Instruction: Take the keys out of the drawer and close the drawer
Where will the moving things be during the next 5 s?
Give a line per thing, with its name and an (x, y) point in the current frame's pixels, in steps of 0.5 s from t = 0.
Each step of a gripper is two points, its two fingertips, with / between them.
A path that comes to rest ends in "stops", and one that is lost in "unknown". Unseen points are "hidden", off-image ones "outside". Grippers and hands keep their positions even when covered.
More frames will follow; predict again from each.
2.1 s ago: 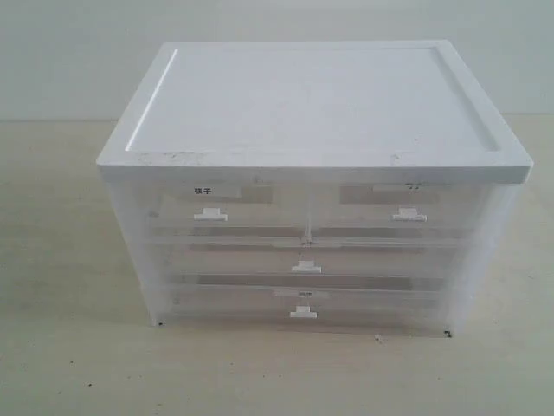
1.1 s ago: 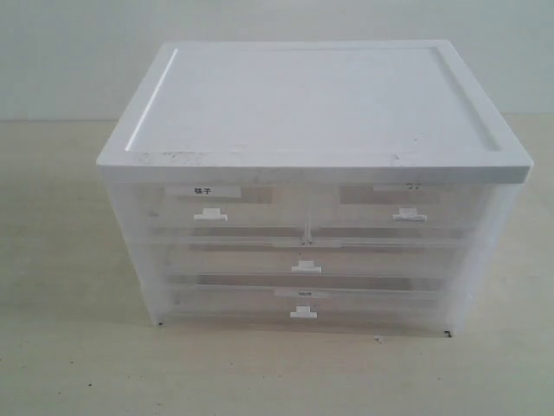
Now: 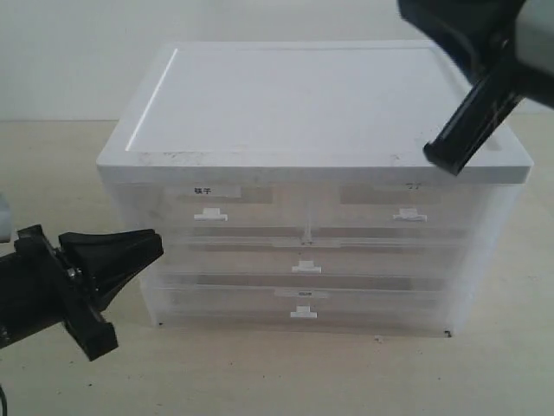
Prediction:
robot's left gripper: (159, 243)/(161, 245) (156, 220)/(158, 222) (156, 220)/(159, 222) (158, 220)/(160, 222) (158, 220)/(160, 222) (160, 221)/(163, 223) (161, 222)/(163, 224) (162, 223)/(164, 225) (164, 220)/(167, 222) (165, 220)/(167, 222) (168, 224)/(170, 226)
robot's right gripper: (403, 2)/(403, 2) (344, 178)/(349, 152) (419, 239)/(423, 218) (421, 243)/(423, 225) (411, 223)/(415, 204) (404, 225)/(408, 206) (402, 225)/(406, 207) (410, 241)/(415, 224) (405, 239)/(409, 221) (411, 219)/(416, 201) (407, 229)/(412, 211)

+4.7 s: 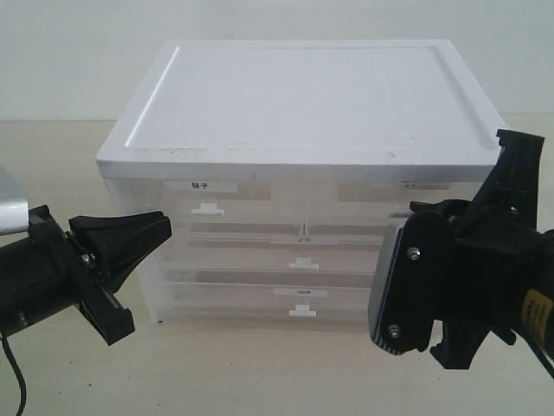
small clear plastic drawer: (401, 199) (401, 198) (402, 197) (404, 205) (408, 219) (411, 233) stops
robot's left gripper: (168, 224)/(170, 226) (168, 224)/(170, 226) (168, 224)/(170, 226) (168, 224)/(170, 226) (167, 215)/(169, 217) (167, 215)/(169, 217) (167, 215)/(169, 217) (167, 215)/(169, 217) (168, 217)/(170, 219) (177, 223)/(179, 225) (179, 226)/(181, 228)
robot's right gripper: (414, 222)/(419, 204) (410, 230)/(415, 212) (419, 229)/(424, 213) (418, 219)/(418, 217) (424, 257)/(424, 255) (421, 300)/(421, 298) (404, 368)/(404, 367) (352, 381)/(352, 379) (361, 320)/(415, 221) (355, 1)/outside outside

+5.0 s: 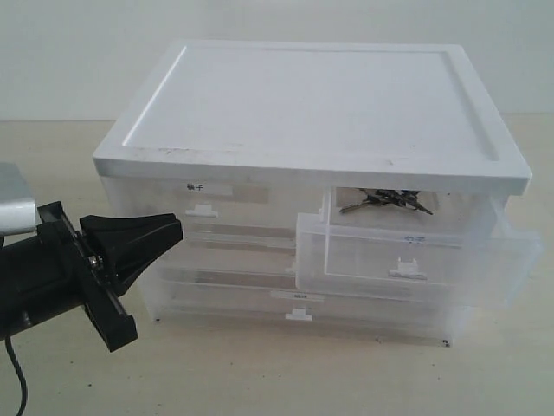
small clear plastic drawer: (412, 236) (412, 236) (412, 236) (412, 236) (412, 236) (412, 236) (412, 236) (412, 236) (412, 236) (417, 243) (420, 255)
bunch of keys with blue fob: (389, 194) (389, 194) (389, 194) (389, 194) (389, 194) (389, 194) (389, 194) (389, 194) (389, 194) (392, 201) (395, 211)
robot's right gripper: outside outside (448, 80)/(449, 80) outside outside outside outside (452, 118)/(473, 85) (427, 232)/(422, 172) (428, 263)/(427, 249) (436, 285)/(436, 280)

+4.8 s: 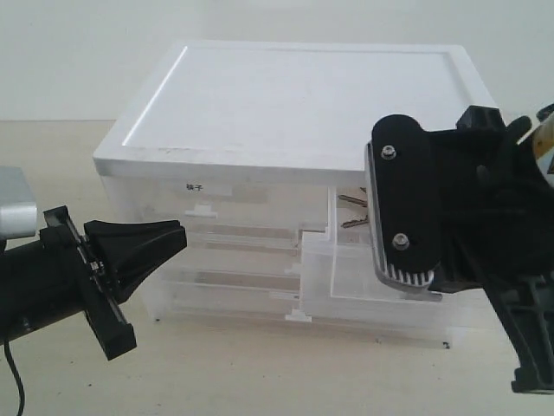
white translucent plastic drawer cabinet: (313, 186) (315, 190) (319, 193) (322, 195) (324, 196) (324, 196) (324, 196) (325, 194) (326, 193) (329, 191) (337, 181)
small clear plastic drawer: (422, 251) (417, 262) (411, 273) (400, 283) (394, 289) (394, 289) (394, 288) (396, 287) (398, 286) (407, 281) (433, 265)
bunch of keys with blue fob: (395, 208) (397, 218) (397, 227) (392, 235) (390, 240) (390, 240) (390, 240) (392, 238) (395, 237) (399, 233) (412, 221)
robot's left gripper: (184, 233)/(186, 236) (184, 232)/(186, 234) (209, 217)/(211, 219) (210, 218)/(212, 220) (203, 210)/(205, 212) (203, 210)/(205, 212) (203, 210)/(205, 212) (203, 209)/(205, 212) (207, 212)/(209, 214) stops
robot's right gripper: (435, 276)/(435, 272) (435, 301)/(434, 297) (434, 317)/(433, 313) (426, 333)/(424, 325) (402, 283)/(406, 214) (385, 266)/(400, 224) (418, 306)/(423, 252) (442, 246)/(447, 215) (479, 171)/(480, 169) (457, 259)/(458, 257) (482, 193)/(482, 191)

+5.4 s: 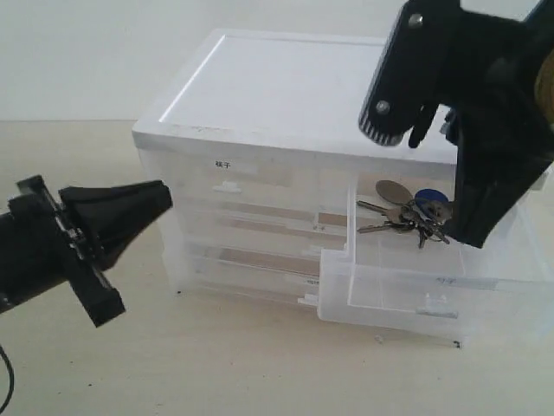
white translucent plastic drawer cabinet: (338, 175) (334, 174) (311, 168) (284, 158) (280, 158) stops
small clear plastic drawer: (440, 257) (435, 254) (410, 242) (389, 226) (385, 227) (384, 227) (379, 233) (372, 240) (369, 245) (373, 245) (377, 246)
bunch of keys with blue fob: (415, 213) (411, 211) (388, 201) (365, 186) (362, 186) (361, 186) (358, 194) (354, 204) (352, 210) (355, 211) (357, 212)
robot's left gripper: (165, 189)/(167, 191) (120, 40)/(123, 40) (147, 104)/(150, 104) (121, 105)/(123, 105) (91, 53)/(94, 54) (102, 52)/(105, 52) (102, 52)/(105, 53) (104, 51)/(107, 51) stops
robot's right gripper: (455, 123)/(455, 122) outside (462, 119)/(462, 119) (438, 104)/(438, 104) (457, 17)/(459, 16) (354, 255)/(365, 199) (317, 251)/(319, 240) (311, 244)/(312, 240) (308, 295)/(308, 288) (324, 225)/(347, 170) (358, 218)/(385, 175)

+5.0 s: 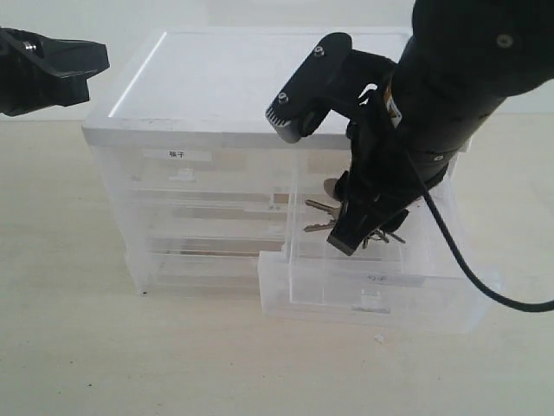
small clear plastic drawer: (377, 246) (380, 238) stops
bunch of keys with blue fob: (357, 212) (362, 210) (365, 203) (346, 163) (306, 130) (264, 155) (243, 147) (222, 139) (236, 175) (260, 179) (245, 366)
robot's right gripper: (358, 218)/(385, 175) (342, 237)/(374, 187) (345, 206)/(350, 198) (342, 169)/(346, 163) (271, 111)/(275, 104) (235, 141)/(239, 135) (220, 125)/(224, 119) (208, 115)/(213, 109) (229, 162)/(232, 156) (251, 166)/(254, 160) (237, 179)/(258, 138)

